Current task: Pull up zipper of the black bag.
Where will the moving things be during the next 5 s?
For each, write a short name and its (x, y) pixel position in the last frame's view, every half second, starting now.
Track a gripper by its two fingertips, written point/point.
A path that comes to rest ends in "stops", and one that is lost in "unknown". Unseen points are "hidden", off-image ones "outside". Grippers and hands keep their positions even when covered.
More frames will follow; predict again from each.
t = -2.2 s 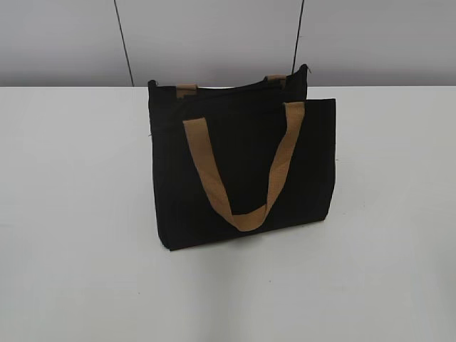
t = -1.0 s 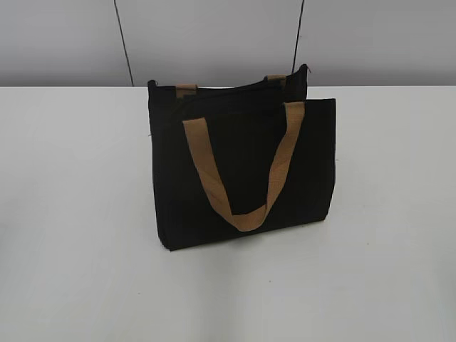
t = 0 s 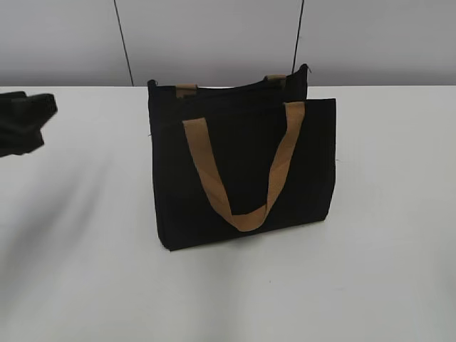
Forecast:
metal zipper pull with ring: hidden hidden hidden hidden hidden hidden hidden (142, 120) (139, 101) (151, 109) (156, 105)
robot's left gripper: (23, 96)/(47, 99) (110, 154)/(128, 163) (142, 174)/(156, 187) (149, 166)/(163, 178) (155, 167)/(168, 178) (159, 170)/(172, 180) (164, 175)/(166, 177) (148, 151)/(148, 152) (122, 88)/(123, 89) (120, 76)/(121, 77) (123, 61)/(124, 61)

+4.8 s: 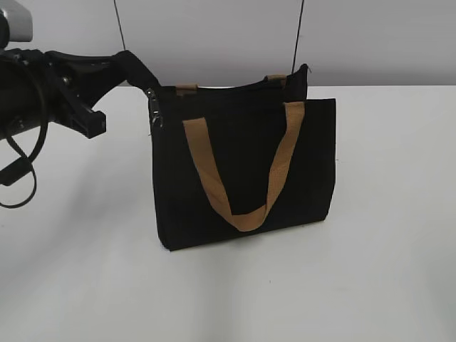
metal zipper pull with ring: (155, 108) (157, 102) (160, 99) (160, 98) (159, 97) (155, 97) (158, 97) (174, 95) (191, 93) (220, 93) (274, 94)
robot's left gripper: (122, 68)/(123, 69) (122, 53)/(123, 53) (119, 48)/(120, 48) (120, 46)/(121, 46) (120, 46)/(122, 47) (121, 46)/(122, 47) (120, 55)/(121, 55) (103, 110)/(104, 110) (93, 127)/(94, 128) (91, 129)/(92, 129) (91, 135)/(92, 136)
robot's right gripper: outside outside (305, 162)/(324, 141) (184, 130)/(199, 113) (156, 124)/(170, 107) (149, 114)/(163, 102) (160, 104)/(160, 104) (163, 92)/(163, 92) (191, 93)/(191, 93) (236, 88)/(236, 88) (295, 97)/(295, 97)

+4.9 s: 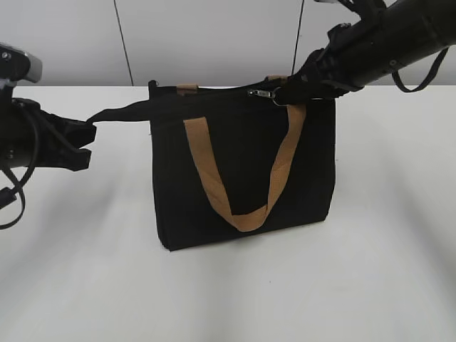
metal zipper pull with ring: (268, 95) (292, 91) (299, 90) stops
robot's left gripper: (91, 132)/(92, 132) (90, 139)/(91, 140) (81, 140)/(92, 144) (45, 155)/(84, 156) outside/(3, 170) outside stops
robot's right gripper: (285, 98)/(285, 98) (314, 93)/(314, 93) (310, 81)/(316, 80) (293, 90)/(308, 82) (341, 138)/(359, 126) outside outside stops

